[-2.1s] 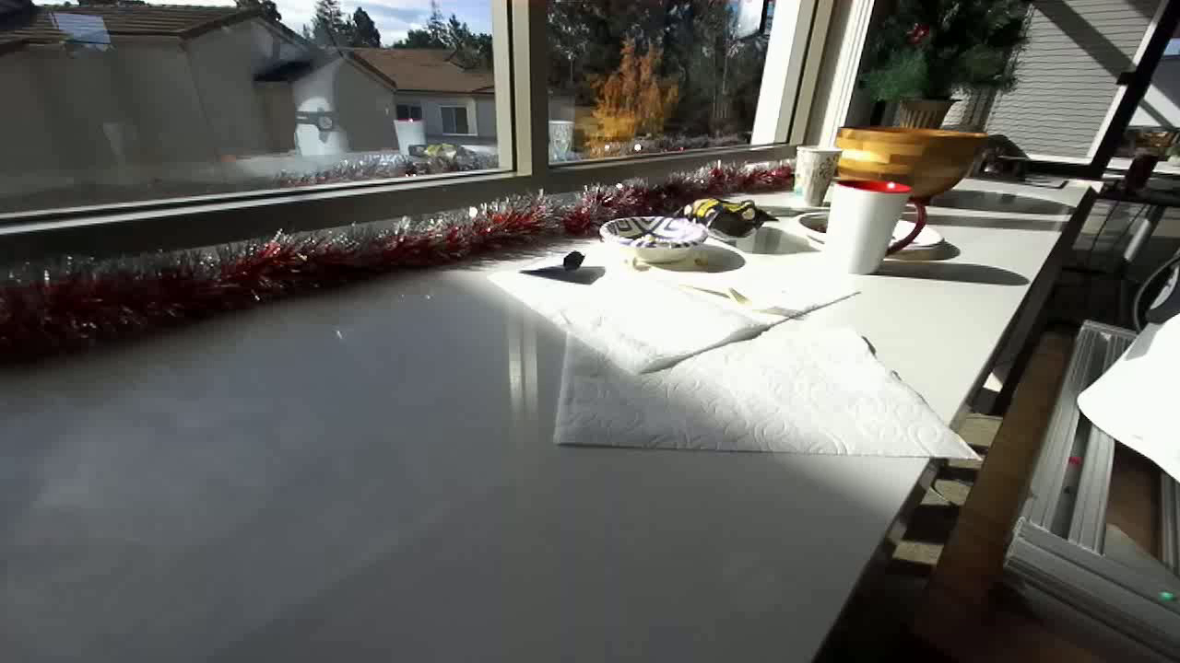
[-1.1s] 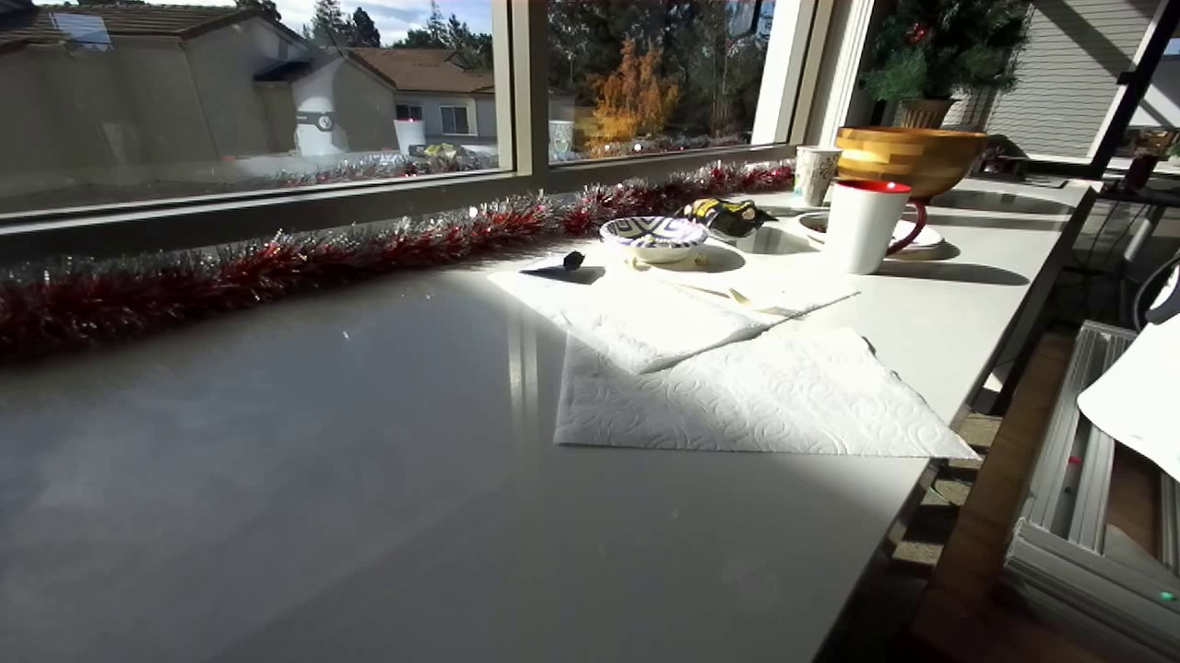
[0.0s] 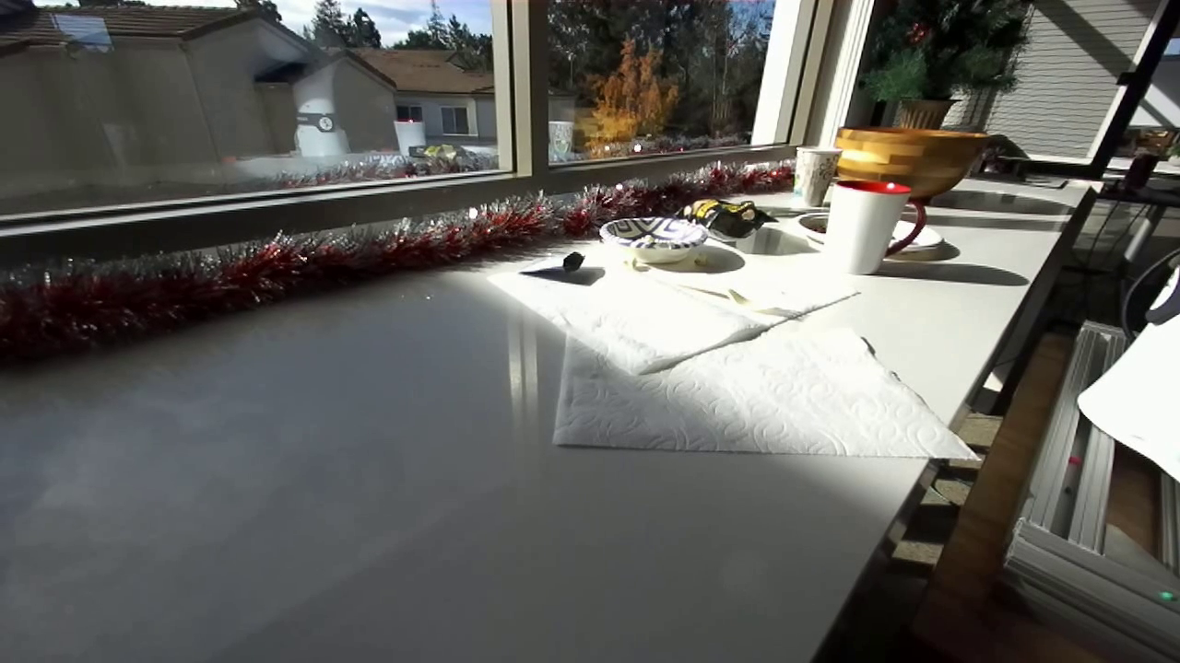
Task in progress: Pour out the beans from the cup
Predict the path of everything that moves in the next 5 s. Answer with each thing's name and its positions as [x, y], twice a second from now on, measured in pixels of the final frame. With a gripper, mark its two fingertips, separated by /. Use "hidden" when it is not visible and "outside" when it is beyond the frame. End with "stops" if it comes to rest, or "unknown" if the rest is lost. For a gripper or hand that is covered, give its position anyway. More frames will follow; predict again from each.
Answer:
gripper: [976, 6]/outside [979, 5]/outside [922, 19]/outside [927, 66]/[873, 43] [953, 99]/[900, 94] [957, 147]/[913, 145] [950, 159]/[908, 155] [939, 188]/[898, 182] [923, 210]/[881, 202] [897, 228]/[867, 221] [897, 228]/[870, 223]

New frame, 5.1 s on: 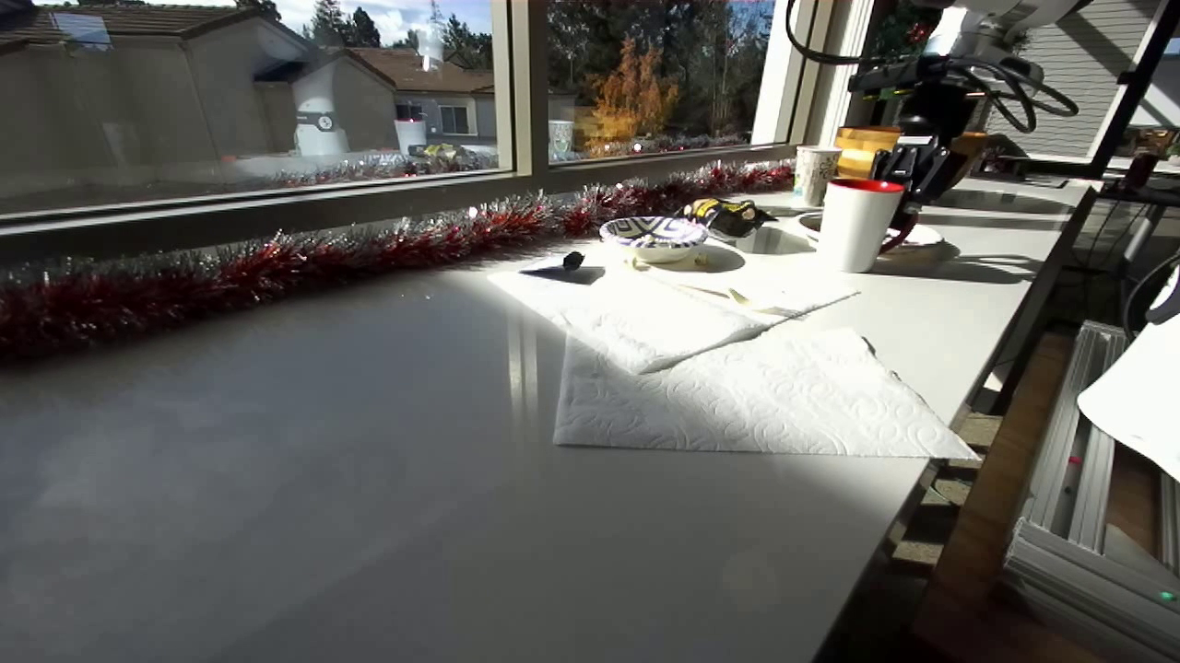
white mug with red interior and handle: [861, 225] [863, 223] [863, 219] [863, 219] [863, 216] [865, 214] [868, 214] [883, 215] [892, 199] [897, 178] [908, 168]
gripper: [897, 229]/[874, 224] [902, 222]/[888, 219] [900, 219]/[897, 219] [902, 219]/[899, 218] [903, 213]/[899, 213] [905, 202]/[901, 202] [908, 199]/[903, 198] [912, 195]/[907, 195] [918, 188]/[913, 188] [922, 155]/[917, 154] [926, 131]/[921, 130]

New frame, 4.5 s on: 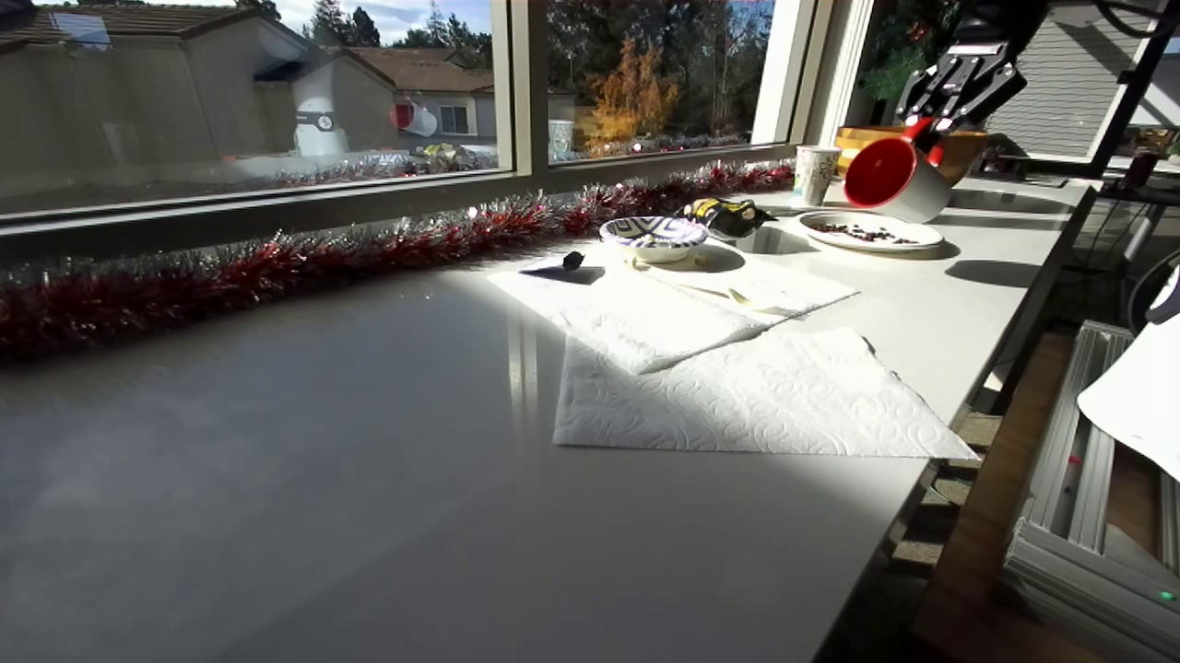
white mug with red interior and handle: [898, 177] [908, 167] [919, 158] [941, 164] [947, 168] [940, 162] [941, 159] [942, 156] [941, 148] [940, 136] [937, 124]
gripper: [923, 153]/[918, 152] [926, 130]/[921, 129] [937, 127]/[933, 125] [957, 138]/[953, 136] [965, 140]/[961, 138] [951, 132]/[947, 131] [952, 123]/[948, 121] [955, 124]/[951, 122] [958, 110]/[953, 108] [956, 92]/[951, 90] [952, 73]/[947, 72]

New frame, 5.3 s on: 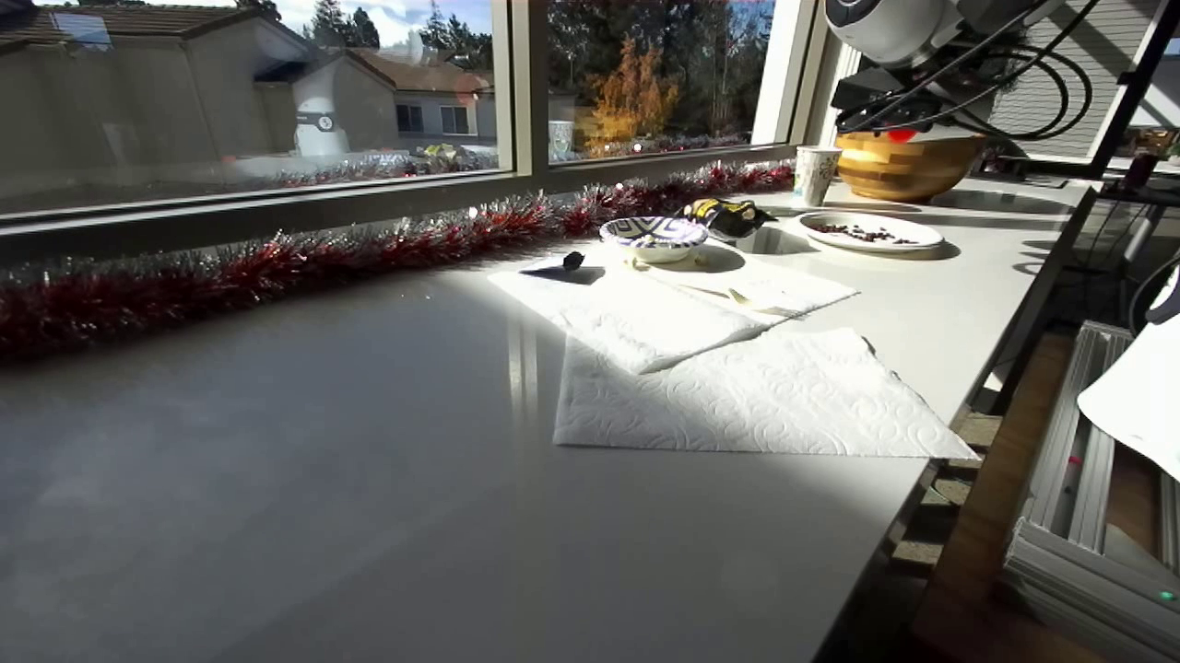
gripper: [949, 63]/[944, 62] [946, 59]/[941, 58] [940, 54]/[935, 54] [930, 59]/[925, 60] [923, 67]/[917, 68] [916, 72]/[910, 73] [916, 74]/[911, 75] [911, 56]/[906, 57] [930, 56]/[924, 57] [920, 60]/[915, 62] [909, 57]/[904, 58]

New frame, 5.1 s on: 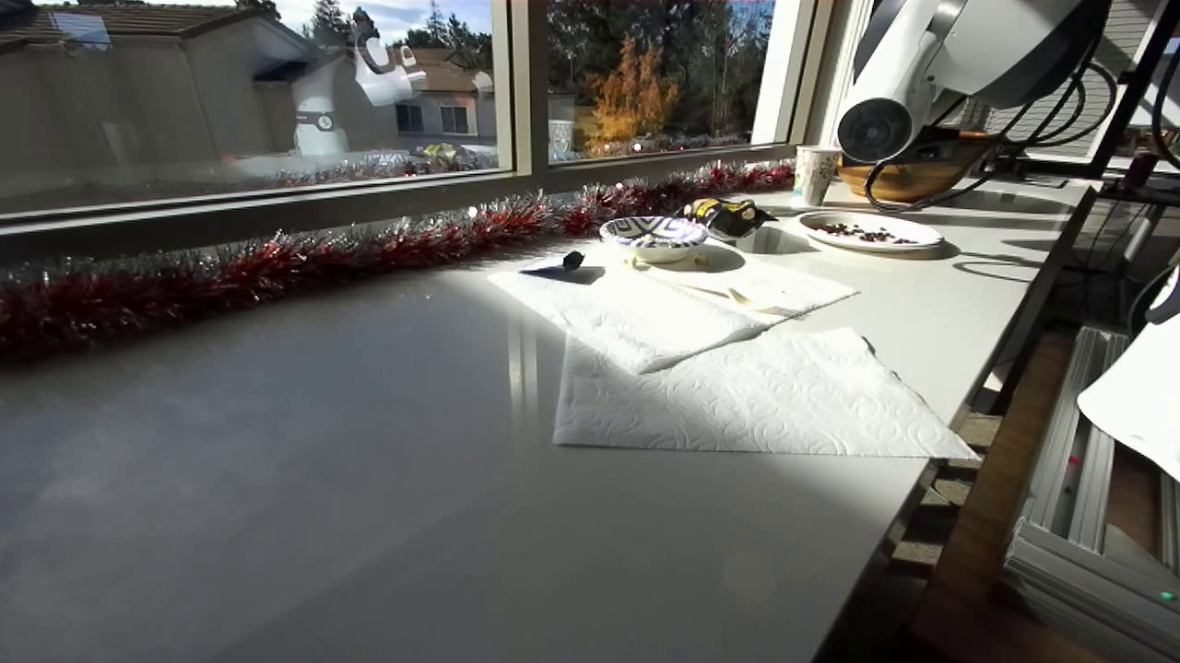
white mug with red interior and handle: hidden [913, 105] [890, 107] [868, 116] [859, 136] [859, 159] [850, 194] [852, 197] [852, 194] [846, 194] [842, 197]
gripper: [910, 56]/[904, 57] [916, 49]/[911, 48] [899, 57]/[894, 55] [871, 76]/[866, 74] [862, 101]/[858, 98] [863, 126]/[859, 123] [853, 169]/[849, 167] [856, 171]/[852, 169] [856, 165]/[852, 163] [854, 154]/[850, 151] [843, 172]/[839, 170]

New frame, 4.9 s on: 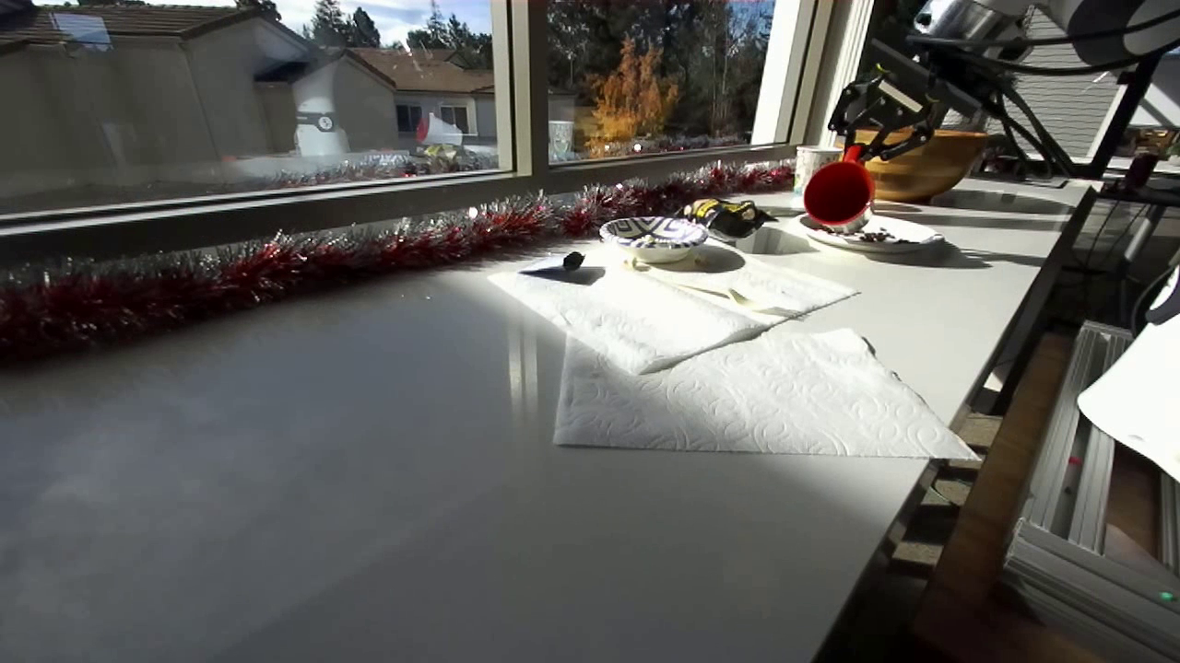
white mug with red interior and handle: [841, 195] [844, 200] [862, 180] [879, 168] [907, 159] [925, 145] [916, 152] [906, 160] [881, 174] [837, 198] [844, 189]
white paper plate: [870, 234] [844, 230] stops
gripper: [845, 166]/[841, 164] [851, 173]/[847, 170] [872, 152]/[868, 149] [879, 141]/[875, 137] [905, 127]/[901, 124] [925, 113]/[921, 109] [920, 124]/[916, 120] [907, 129]/[903, 125] [862, 136]/[859, 132] [828, 158]/[825, 154] [845, 149]/[842, 145]

